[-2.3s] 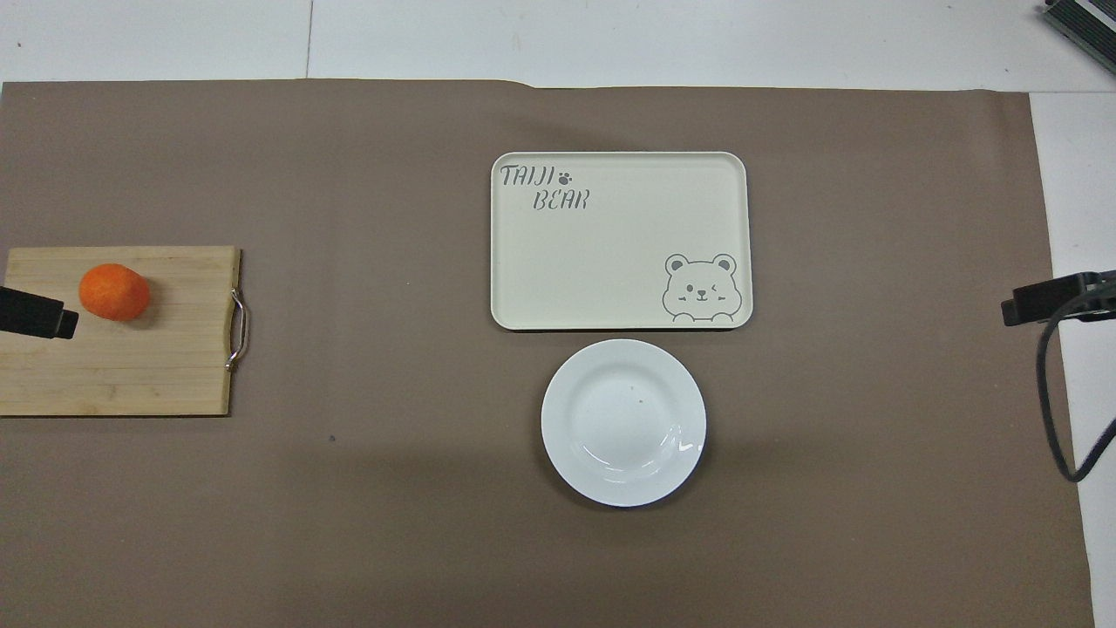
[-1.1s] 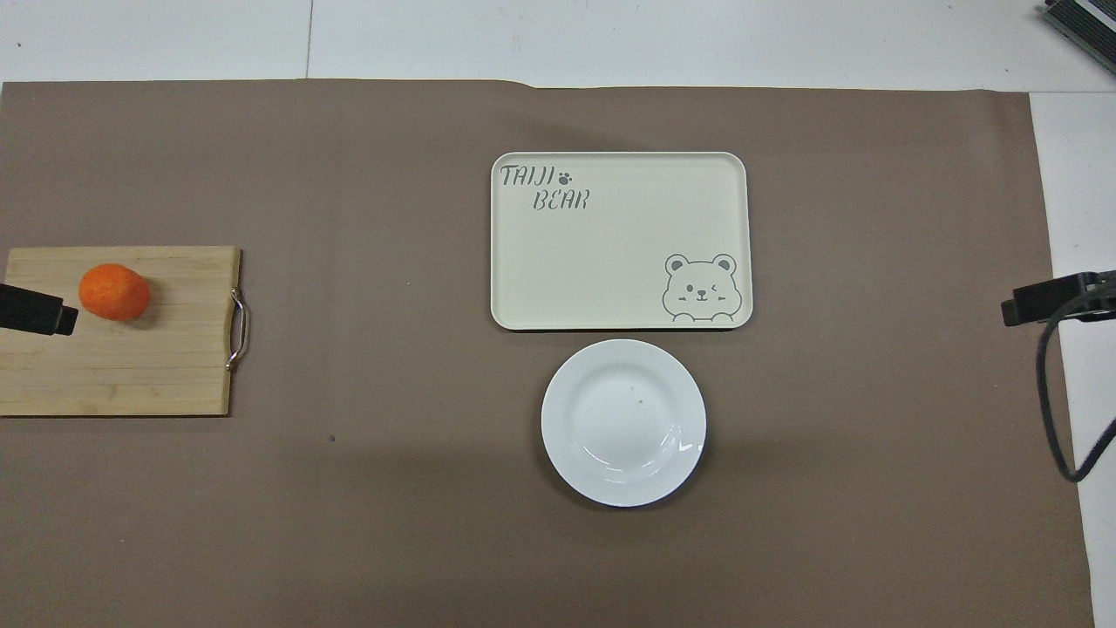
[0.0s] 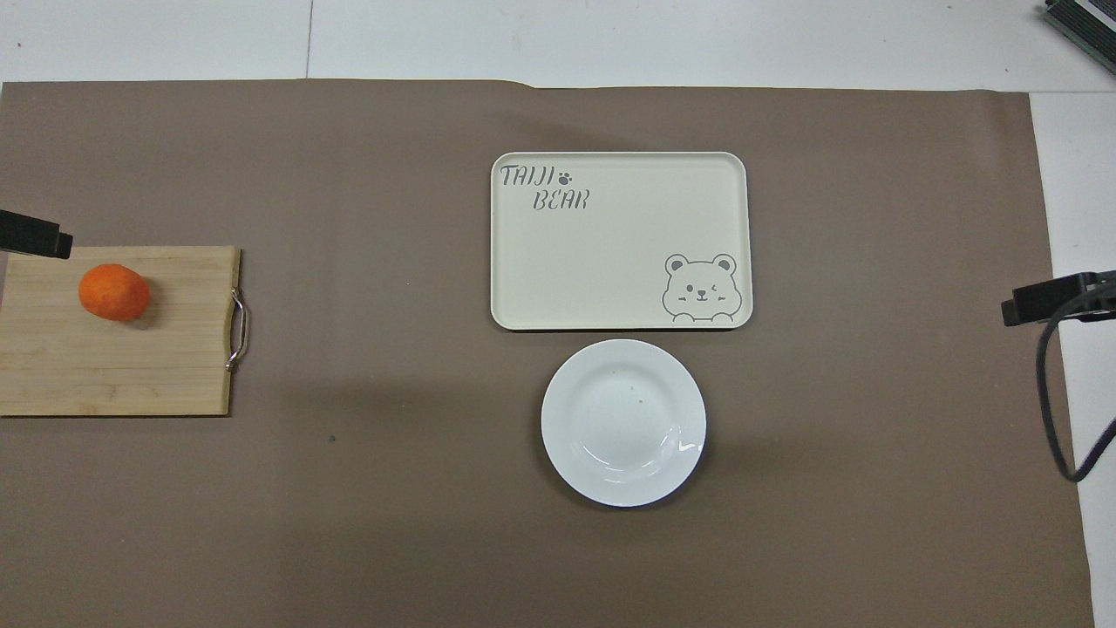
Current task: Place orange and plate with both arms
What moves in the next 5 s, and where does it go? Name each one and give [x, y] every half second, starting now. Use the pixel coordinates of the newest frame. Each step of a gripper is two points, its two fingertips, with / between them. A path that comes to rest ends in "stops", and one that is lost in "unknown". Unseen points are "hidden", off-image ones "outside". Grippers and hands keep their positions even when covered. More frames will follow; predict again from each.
orange: [113, 291] [113, 291] [113, 291] [113, 291] [113, 291] [108, 289] [178, 279] [304, 284] [392, 298] hidden hidden
robot's left gripper: [55, 244]/outside [65, 221]/outside [105, 235]/[33, 218] [133, 269]/[69, 254] [145, 287]/[84, 274] [136, 286]/[86, 276] [175, 274]/[125, 256] [334, 282]/[286, 262] [497, 310]/[446, 295] [613, 374]/[562, 358] [644, 411]/[593, 393]
robot's right gripper: [1113, 307]/[1013, 313] [1113, 307]/[1013, 313] [1113, 307]/[1013, 313] [1112, 307]/[1012, 313] [1106, 297]/[1007, 303] [1083, 304]/[988, 311] [1056, 308]/[967, 313] [1019, 320]/[940, 322] [953, 332]/[891, 328] [906, 347]/[858, 340] [854, 364]/[821, 359]

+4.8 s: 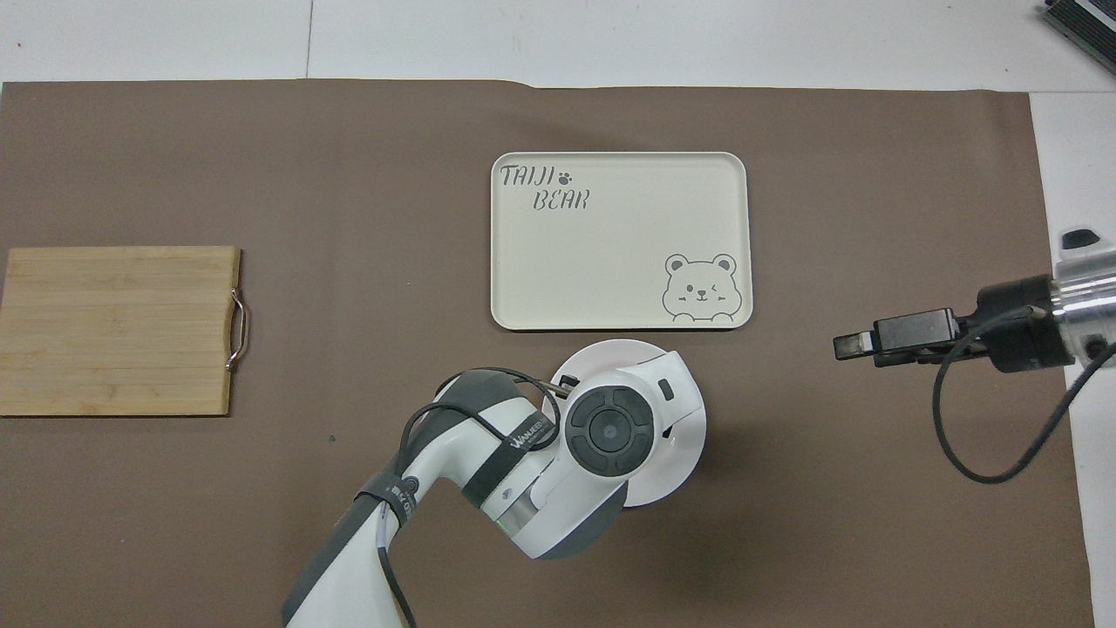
orange: hidden hidden [593, 411] [591, 400] [591, 399] [591, 399] [591, 399] [591, 399] [591, 410] [591, 428] [579, 429]
robot's left gripper: [640, 407]/[592, 389] [642, 402]/[581, 381] [587, 375]/[517, 360] [467, 309]/[397, 298] [294, 282]/[218, 265] [149, 271]/[56, 251] [98, 284]/outside [89, 281]/outside [89, 280]/outside [83, 276]/outside [81, 286]/outside
robot's right gripper: [873, 356]/[836, 349] [832, 371]/[803, 366] [799, 365]/[775, 365] [737, 366]/[713, 370] [720, 391]/[699, 397] [706, 412]/[685, 417] [700, 427]/[678, 433] [692, 429]/[669, 434] [680, 429]/[669, 432] stops

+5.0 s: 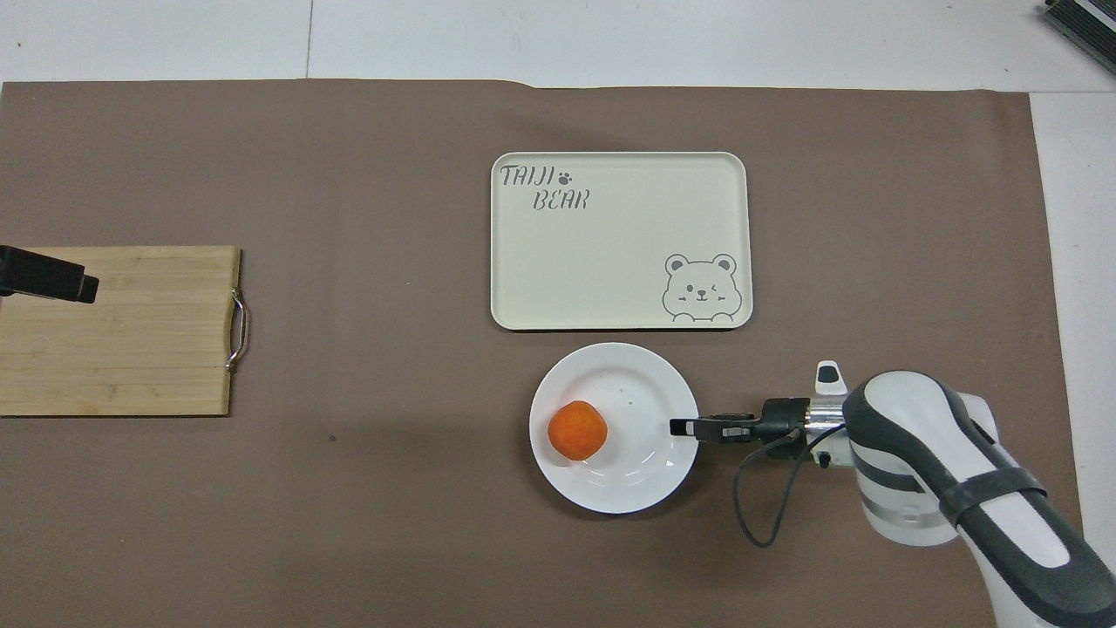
orange: [577, 429] [589, 436] [589, 400] [593, 358] [596, 289] [597, 215] [605, 153] [578, 197] [571, 224] [578, 230] [583, 247]
white plate: [614, 427] [613, 409] [610, 375] [612, 334] [619, 267] [623, 200] [623, 190] [612, 204] [609, 230] [613, 238] [617, 241]
robot's right gripper: [672, 426]/[671, 426] [674, 406]/[672, 406] [670, 378]/[669, 378] [673, 340]/[672, 339] [680, 282]/[679, 282] [683, 222]/[682, 221] [679, 210]/[678, 209] [667, 222]/[666, 221] [665, 241]/[664, 240] [671, 247]/[669, 246] [686, 254]/[670, 244]

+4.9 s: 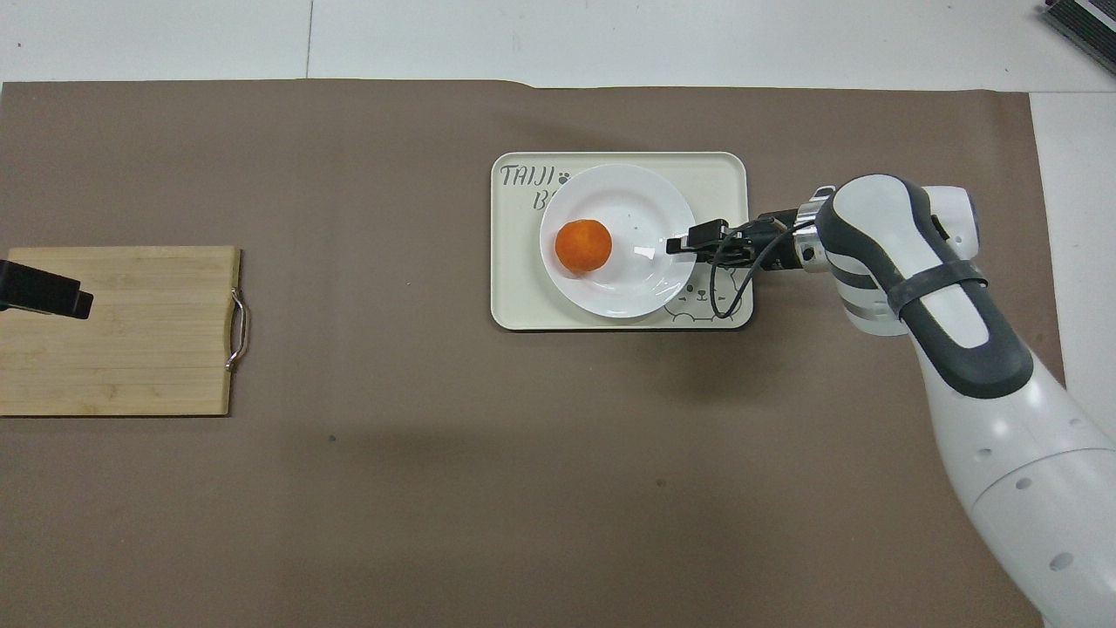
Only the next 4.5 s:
robot's right gripper: [681, 254]/[669, 247] [717, 250]/[684, 233] [776, 240]/[732, 231] [844, 232]/[783, 225] [893, 250]/[826, 244] [976, 264]/[898, 259] [1070, 301]/[979, 294] outside/[1045, 338] outside/[1032, 331] outside/[1032, 328]

